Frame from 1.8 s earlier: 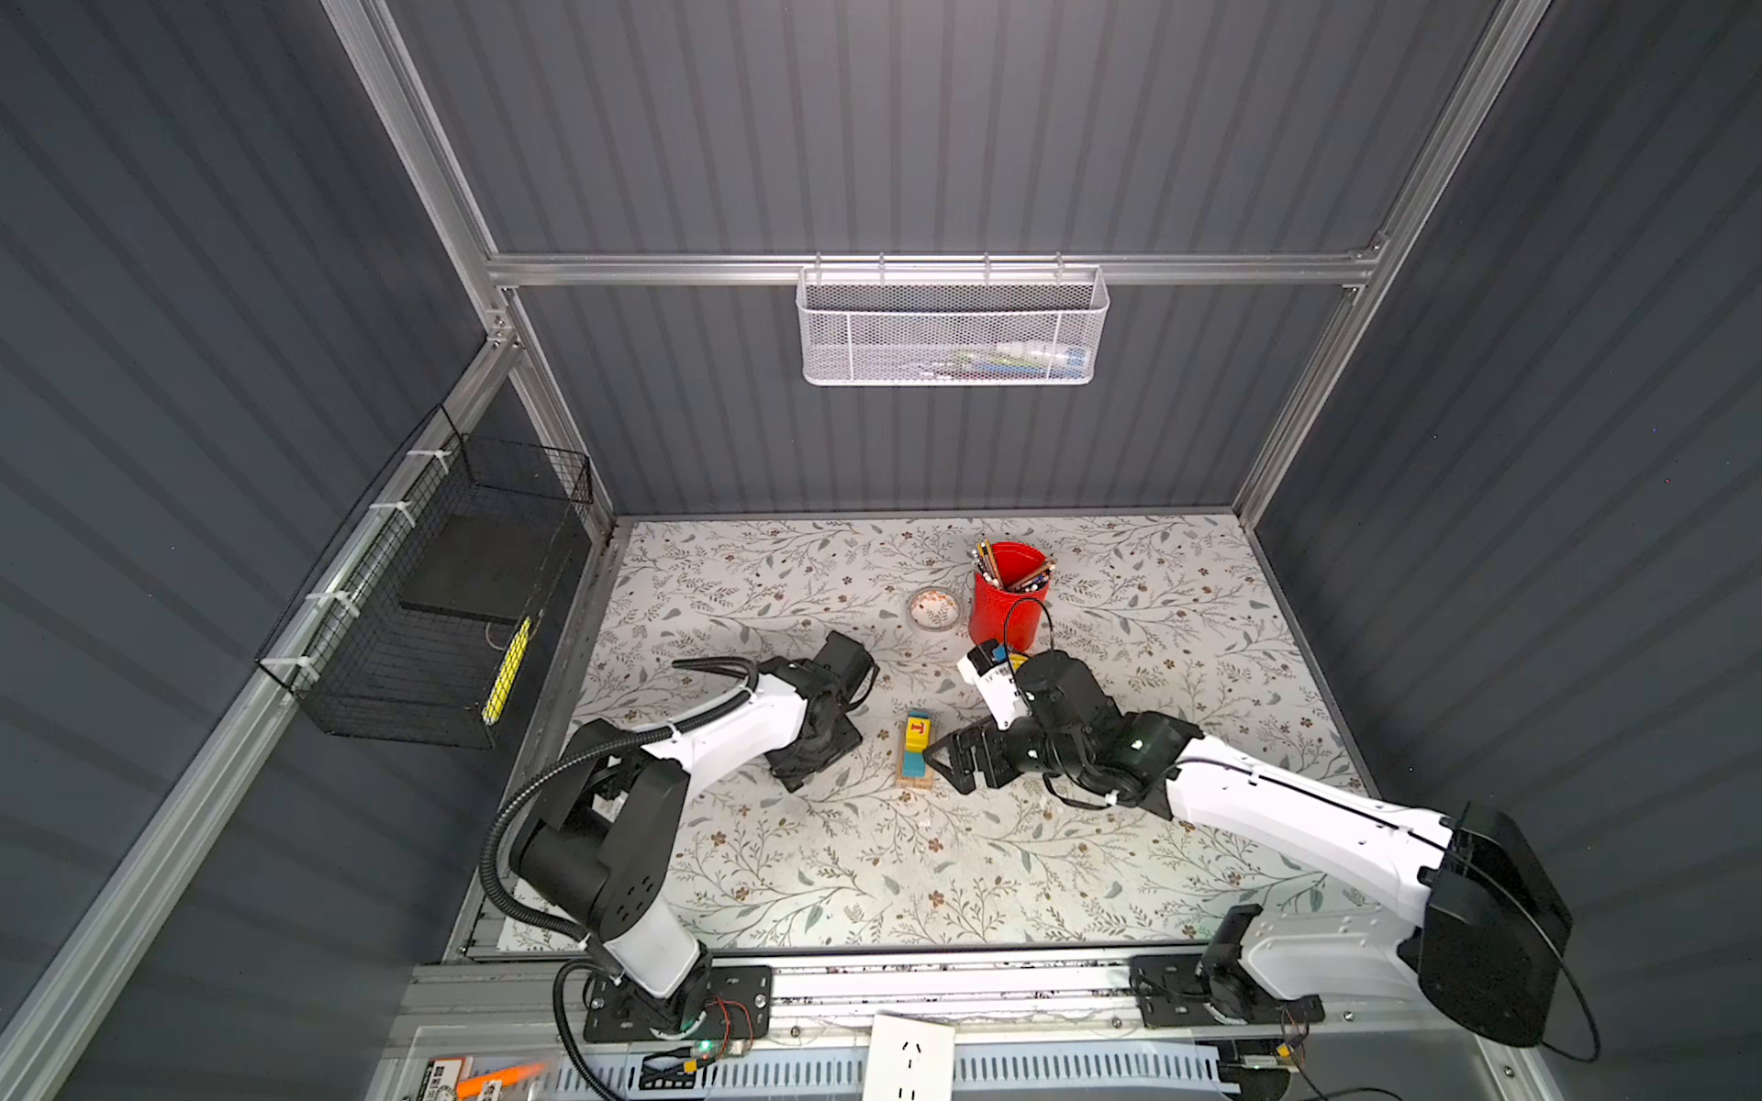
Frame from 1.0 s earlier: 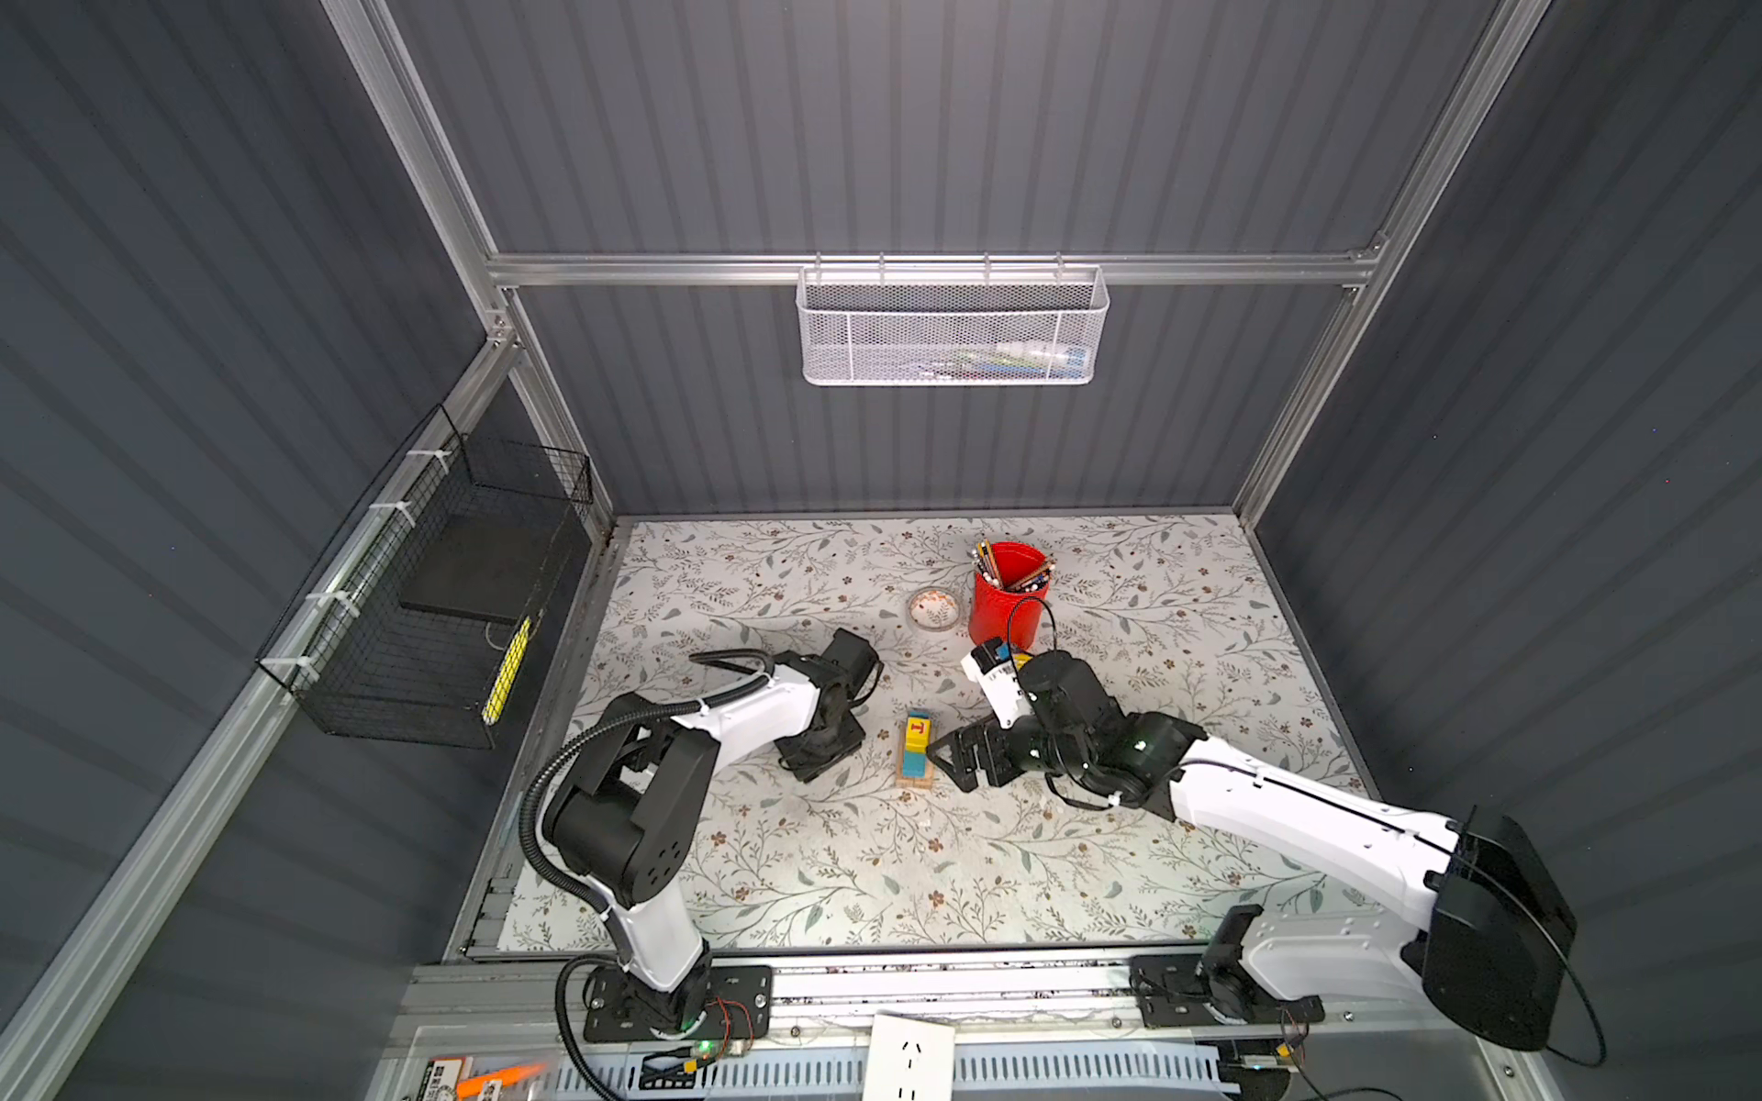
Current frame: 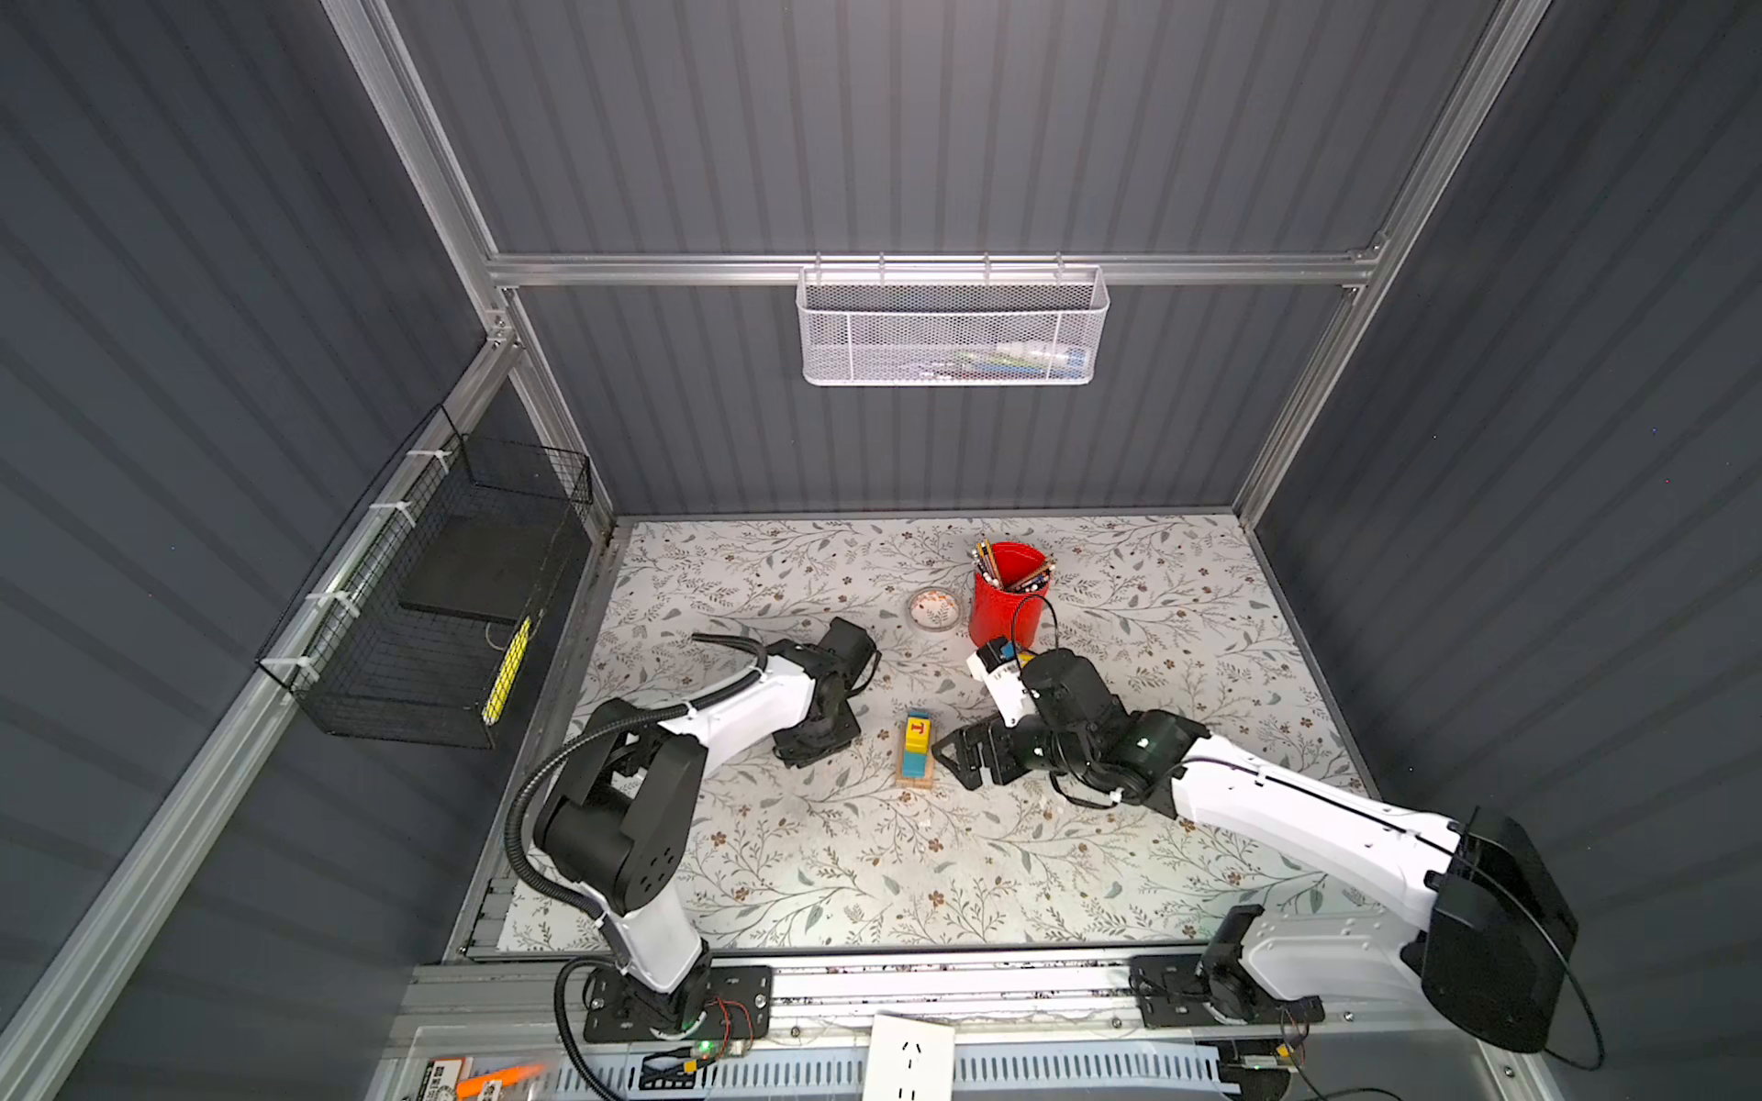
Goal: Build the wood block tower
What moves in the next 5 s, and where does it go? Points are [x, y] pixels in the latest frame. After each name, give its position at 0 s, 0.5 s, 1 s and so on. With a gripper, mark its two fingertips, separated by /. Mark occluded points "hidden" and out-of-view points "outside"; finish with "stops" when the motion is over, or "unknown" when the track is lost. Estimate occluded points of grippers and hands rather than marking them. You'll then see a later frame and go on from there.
robot's left gripper: [808, 754]/[826, 746] [874, 706]/[895, 703] [910, 722]/[931, 724] stops
robot's right gripper: [934, 751]/[987, 727] [977, 722]/[1030, 712] [1001, 725]/[1053, 723] stops

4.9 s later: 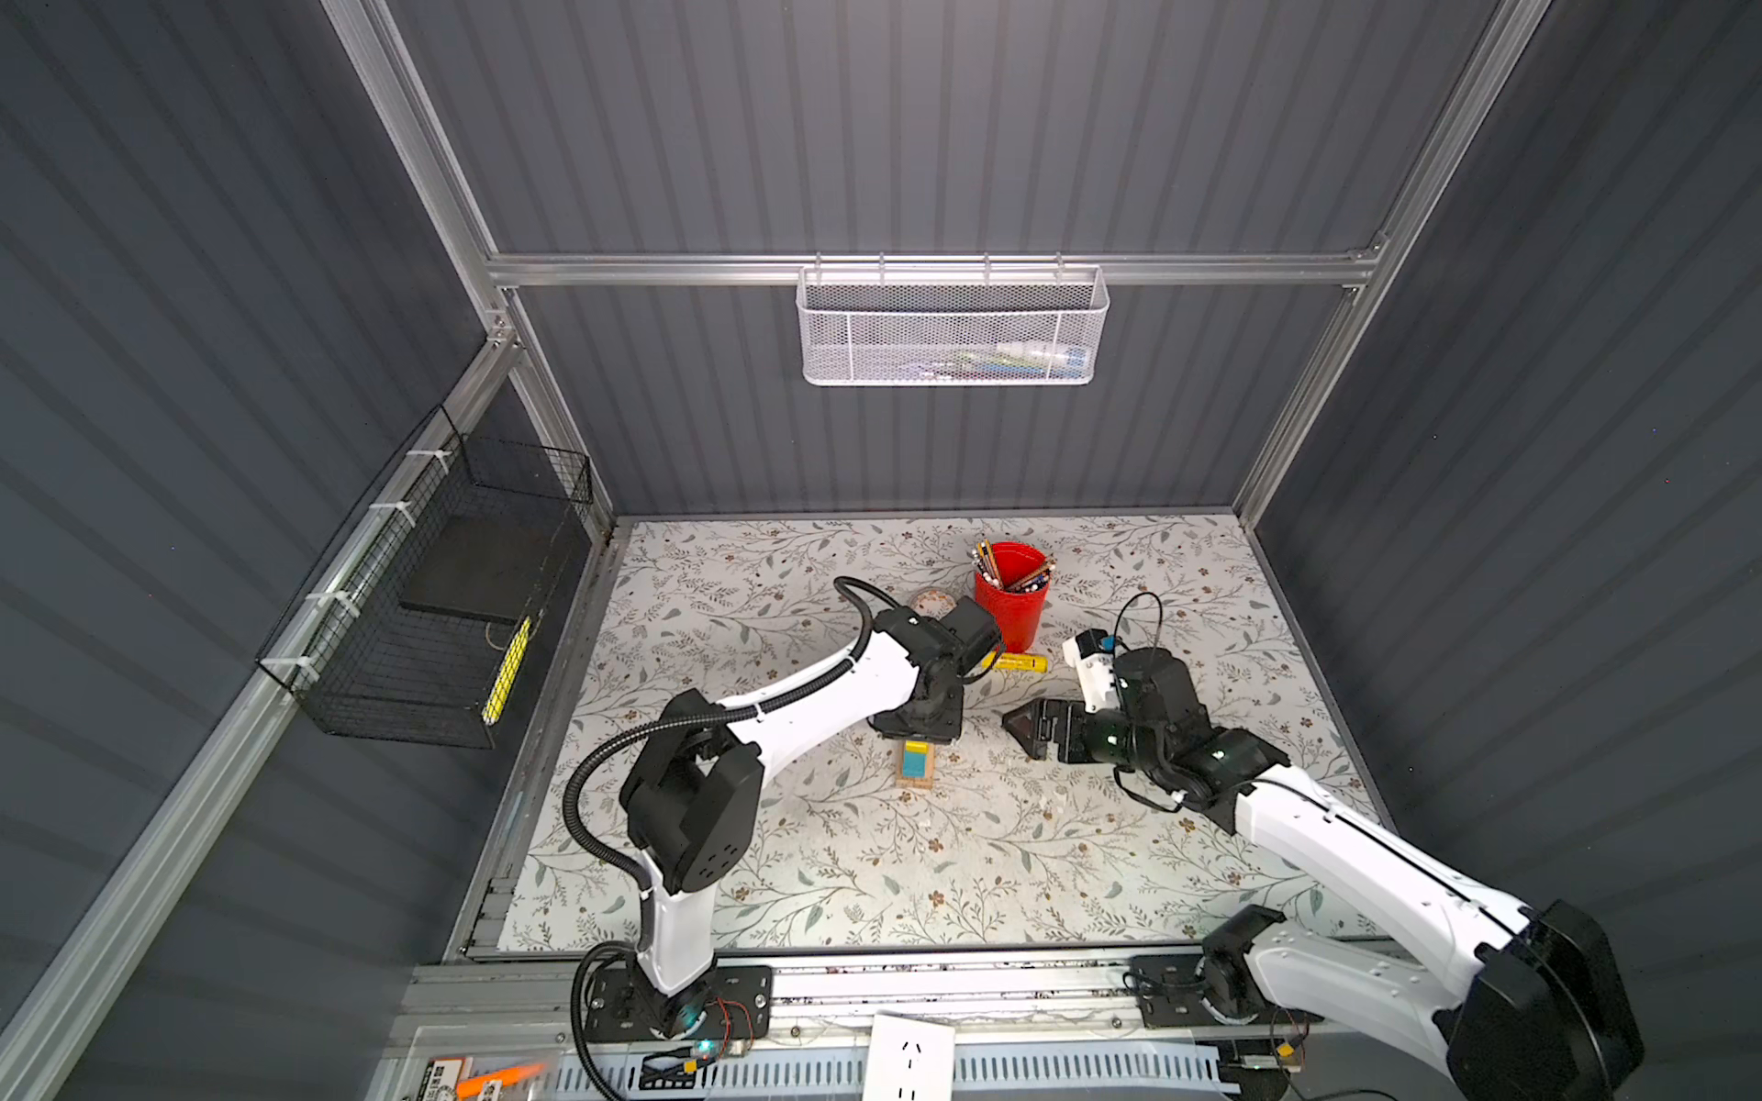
robot's left gripper: [906, 731]/[934, 734] [906, 726]/[939, 729] [880, 682]/[929, 684] [819, 690]/[893, 689] [798, 686]/[873, 682] [795, 685]/[870, 679] [793, 685]/[869, 678] [790, 686]/[866, 678] [790, 686]/[866, 678] [785, 703]/[861, 699] [762, 722]/[839, 713]
robot's right gripper: [1004, 721]/[1056, 722] [1004, 723]/[1056, 726] [1010, 713]/[1071, 710] [1002, 720]/[1063, 714] [987, 713]/[1039, 707] [982, 718]/[1019, 713] [982, 738]/[1012, 729] [991, 736]/[1014, 728] [1001, 737]/[1020, 731] [986, 704]/[1002, 692] [921, 707]/[930, 687]

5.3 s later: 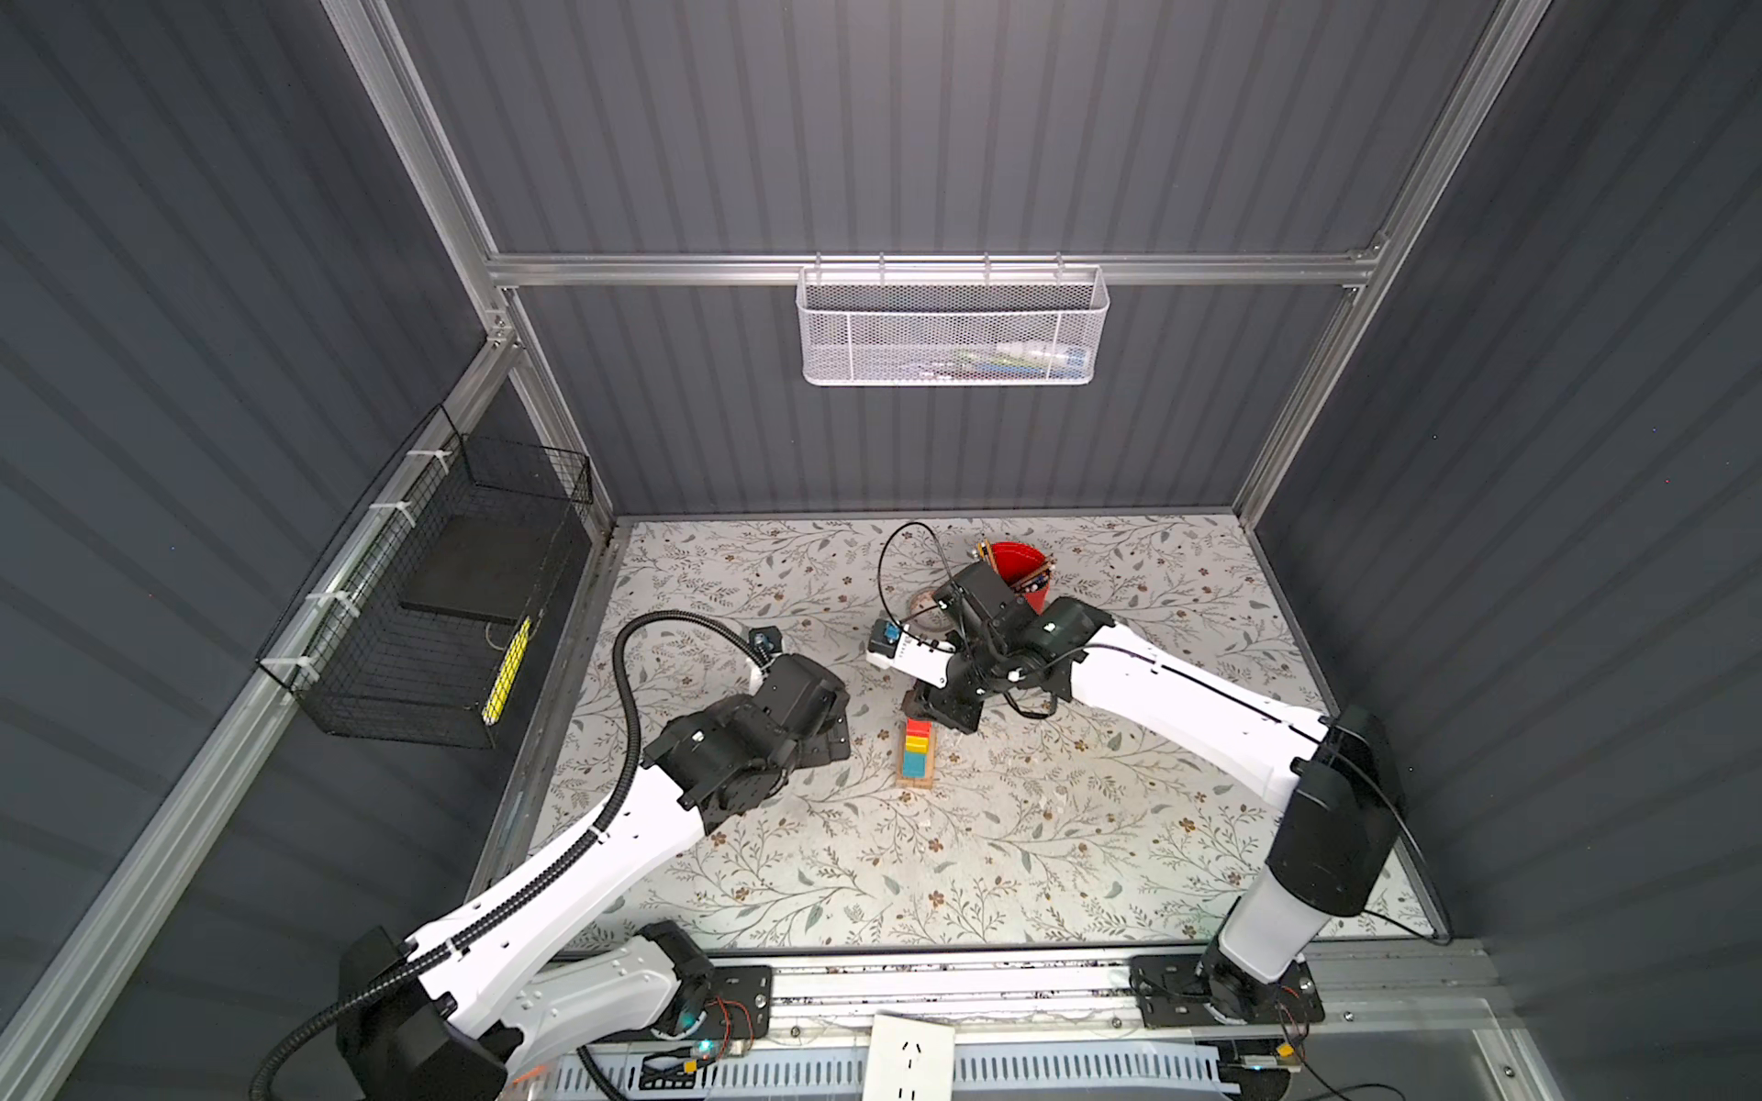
robot's left gripper: [754, 726]/[831, 716] [751, 728]/[828, 717] [748, 727]/[826, 716] [748, 727]/[826, 716] [749, 728]/[826, 716] [749, 728]/[826, 716] [749, 728]/[826, 716] [749, 728]/[826, 716] [751, 719]/[828, 707] [677, 679]/[747, 648] [654, 717]/[719, 701]
robot's right gripper: [909, 716]/[915, 695] [914, 731]/[918, 711] [912, 734]/[915, 714] [911, 733]/[915, 713] [910, 734]/[914, 711] [909, 732]/[914, 705] [910, 730]/[914, 710] [909, 734]/[914, 707] [914, 694]/[935, 645] [1161, 643]/[1241, 657] [1188, 677]/[1256, 702]

